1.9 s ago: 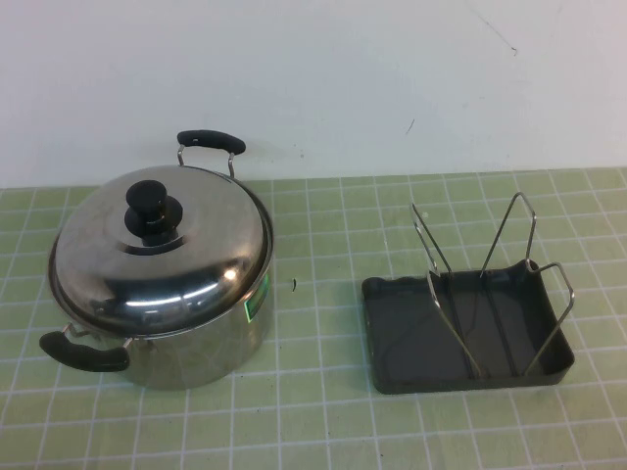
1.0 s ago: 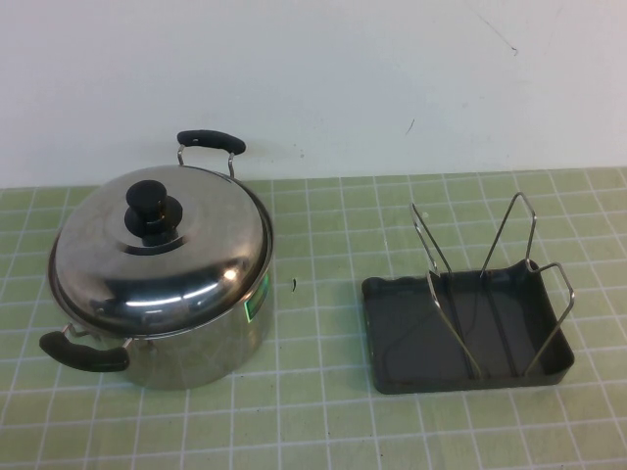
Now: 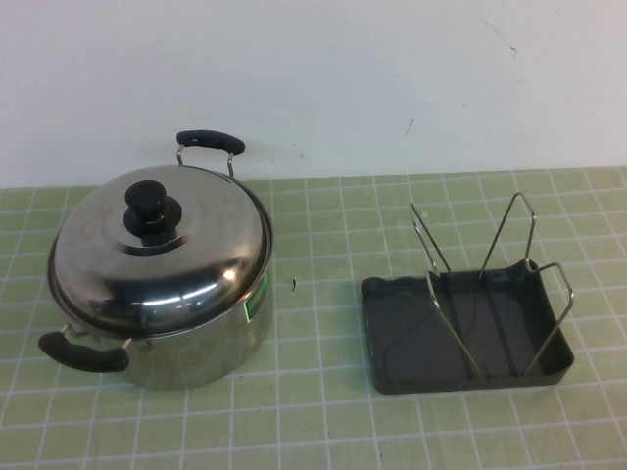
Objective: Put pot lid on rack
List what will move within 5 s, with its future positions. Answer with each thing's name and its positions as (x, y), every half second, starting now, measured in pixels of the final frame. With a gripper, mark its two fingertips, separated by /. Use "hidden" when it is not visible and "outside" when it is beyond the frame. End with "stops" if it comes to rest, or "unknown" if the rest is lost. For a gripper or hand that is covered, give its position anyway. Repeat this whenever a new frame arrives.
steel pot lid with black knob: (160, 249) (160, 249) (160, 249) (161, 249) (169, 206) (230, 211) (254, 228) (257, 235) (281, 218) (305, 202) (448, 193)
robot's left gripper: outside (29, 163)/(97, 170) (120, 151)/(172, 158) (167, 173)/(208, 179) (155, 129)/(185, 133) (211, 84)/(236, 96) (238, 101)/(258, 112) (242, 108)/(262, 119) (245, 111)/(264, 122) (249, 118)/(270, 133) (168, 123)/(189, 126)
robot's right gripper: outside outside outside outside outside outside (560, 328)/(561, 323) (429, 235)/(428, 251) (326, 189)/(333, 200) (300, 164)/(304, 166) (404, 176)/(408, 172)

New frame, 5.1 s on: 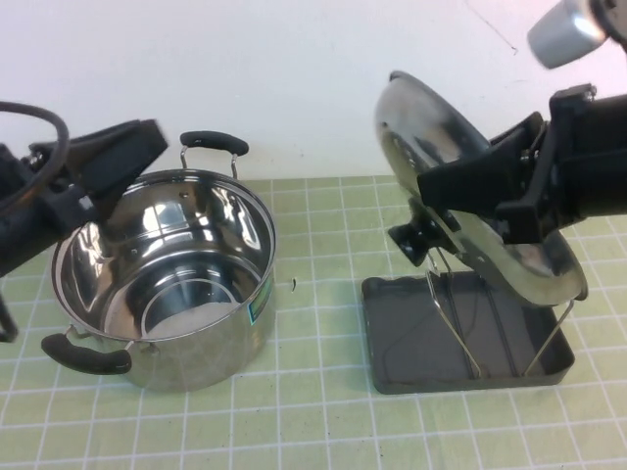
steel pot lid with black knob: (477, 191) (473, 227) (457, 193) (457, 236) (463, 258) (474, 264) stops
robot's left gripper: (152, 132)/(163, 131) (179, 205)/(180, 205) (181, 208)/(181, 208) (186, 225)/(186, 225) (108, 189)/(108, 189) (31, 222)/(31, 222) outside (114, 443)/(114, 443) outside stops
robot's right gripper: (421, 184)/(426, 180) (419, 207)/(425, 205) (409, 171)/(414, 169) (398, 185)/(414, 179) (506, 134)/(523, 123) outside outside outside outside outside outside

